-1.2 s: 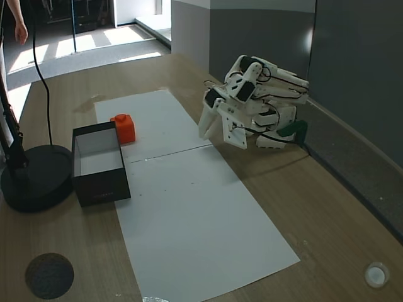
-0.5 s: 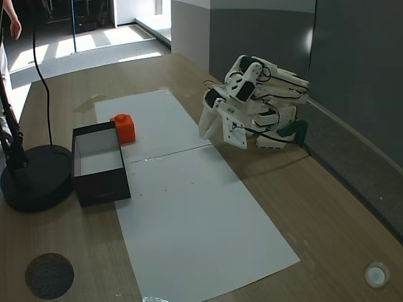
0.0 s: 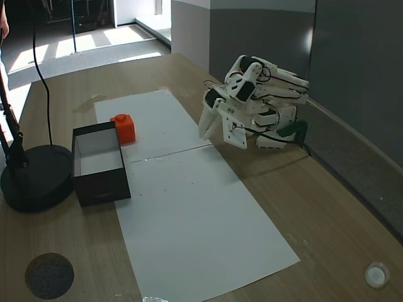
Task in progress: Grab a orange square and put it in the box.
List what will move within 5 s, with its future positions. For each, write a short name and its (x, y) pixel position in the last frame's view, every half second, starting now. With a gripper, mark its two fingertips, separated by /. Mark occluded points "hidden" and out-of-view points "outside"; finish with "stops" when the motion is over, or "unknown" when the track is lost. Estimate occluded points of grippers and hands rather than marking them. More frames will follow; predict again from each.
orange block: (123, 129) (123, 129) (123, 129) (123, 129) (121, 108) (117, 72) (113, 71) (106, 122) (103, 149) (102, 159) (102, 165)
white robot gripper: (200, 137)/(205, 139) (165, 85)/(181, 102) (133, 86)/(156, 95) (112, 115)/(138, 114) (108, 101)/(133, 104) (109, 63)/(132, 72) (105, 62)/(128, 73) (95, 118)/(120, 122) (123, 110)/(142, 113) (176, 61)/(184, 65) (202, 49)/(204, 54)

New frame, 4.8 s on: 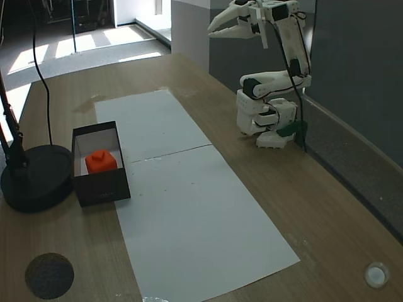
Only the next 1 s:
white robot gripper: (208, 31)/(209, 36) (194, 77)/(196, 81) (196, 136)/(200, 138)

